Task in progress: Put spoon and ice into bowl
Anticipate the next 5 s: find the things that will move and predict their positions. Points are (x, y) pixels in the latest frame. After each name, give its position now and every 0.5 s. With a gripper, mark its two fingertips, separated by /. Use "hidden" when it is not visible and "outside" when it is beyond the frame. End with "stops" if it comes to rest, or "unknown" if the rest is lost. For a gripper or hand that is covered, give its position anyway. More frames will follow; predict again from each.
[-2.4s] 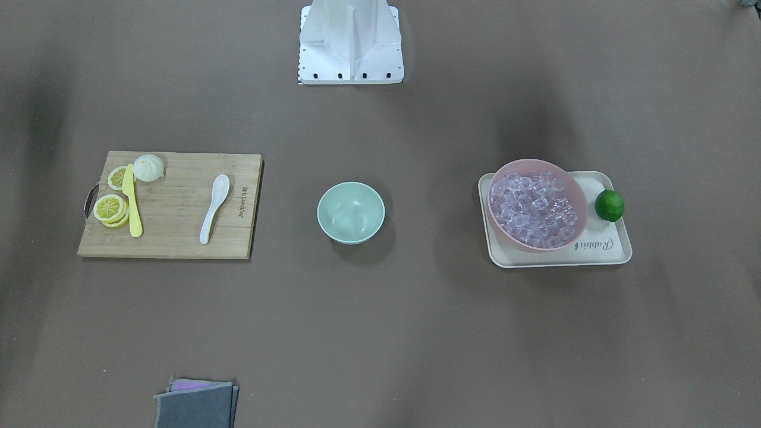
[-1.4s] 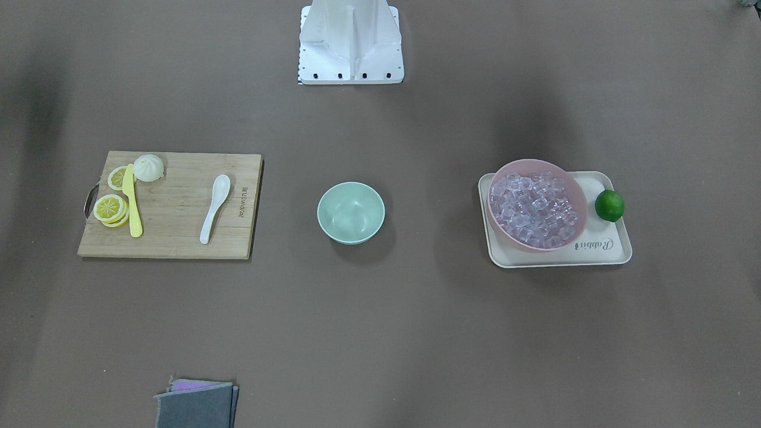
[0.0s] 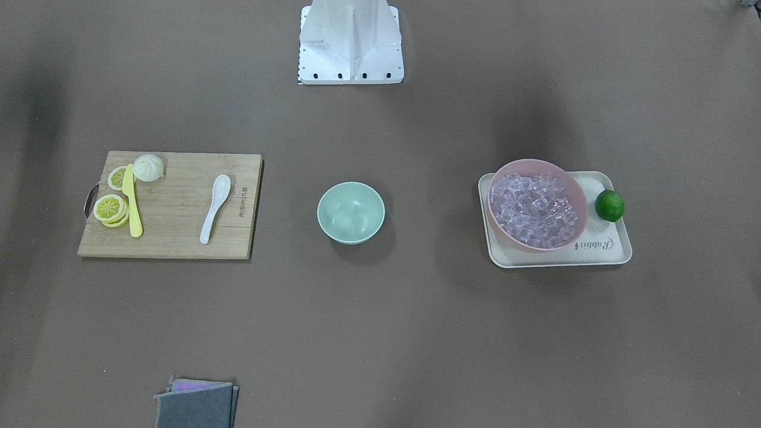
robot's left gripper: outside outside outside outside/(732, 162) (723, 183)/(682, 175) (669, 193)/(623, 183) (604, 200)/(559, 187) (579, 203)/(536, 190) (570, 203)/(527, 190) (569, 202)/(526, 190) (561, 199)/(519, 187)
robot's right gripper: outside outside outside outside (63, 187)/(15, 194) (118, 192)/(72, 198) (167, 193)/(123, 199) (208, 194)/(169, 195) (229, 207)/(193, 207) (229, 212)/(208, 211) (228, 210)/(221, 210)

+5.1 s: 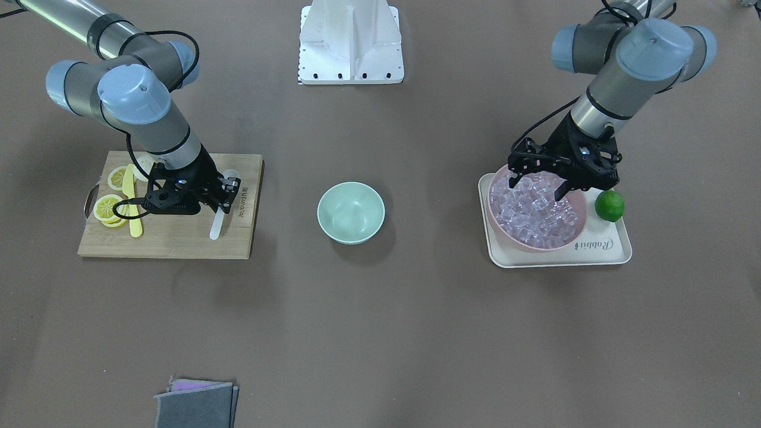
white ceramic spoon: (225, 201) (227, 200) (229, 200) (231, 199) (232, 198) (245, 192) (277, 200) (312, 213) (327, 215) (337, 218) (341, 220)
robot's left gripper: (555, 198)/(513, 185) (543, 197)/(506, 182) (551, 192)/(515, 182) (548, 182)/(512, 179) (536, 172)/(503, 174) (535, 174)/(503, 176) stops
robot's right gripper: (231, 208)/(224, 208) (239, 206)/(232, 206) (238, 207)/(231, 207) (237, 207)/(230, 207) (238, 206)/(231, 206) (244, 198)/(237, 198) (286, 207)/(279, 206) (315, 223)/(308, 221) (330, 227)/(324, 224) (338, 227)/(331, 224) (347, 232)/(325, 222)

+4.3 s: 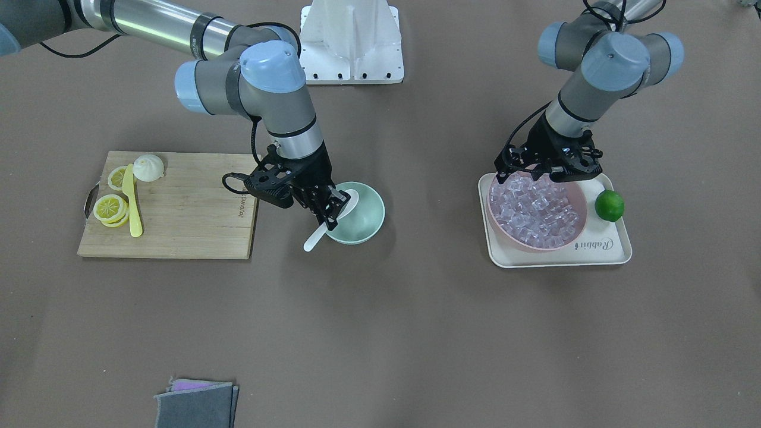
clear ice cubes: (520, 187) (520, 187) (520, 187) (518, 185) (516, 181) (498, 181) (443, 188) (388, 196) (358, 204) (352, 213) (351, 214)
robot's left gripper: (532, 177)/(500, 180) (532, 178)/(501, 180) (532, 180)/(502, 183) (525, 182)/(506, 184) (524, 181)/(505, 182) (515, 177)/(496, 178) (465, 190)/(443, 191) (405, 200)/(382, 200) (371, 197)/(346, 196) (414, 200)/(370, 197) (536, 196)/(489, 189)
robot's right gripper: (335, 225)/(328, 223) (344, 231)/(330, 225) (349, 233)/(316, 218) (341, 230)/(307, 215) (333, 220)/(298, 206) (290, 216)/(255, 203) (226, 216)/(190, 204) (152, 220)/(112, 211) (108, 224)/(66, 217) (74, 216)/(31, 212) (29, 210)/outside

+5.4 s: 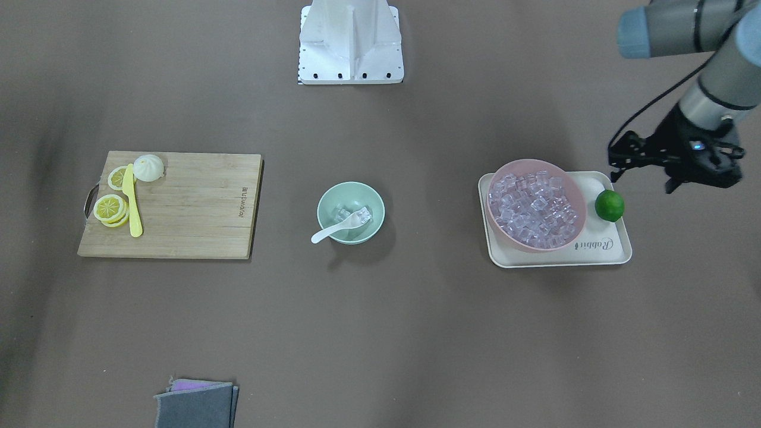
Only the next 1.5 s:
robot's left gripper: (662, 190)/(611, 180) outside/(733, 158) outside/(752, 163) outside/(751, 169)

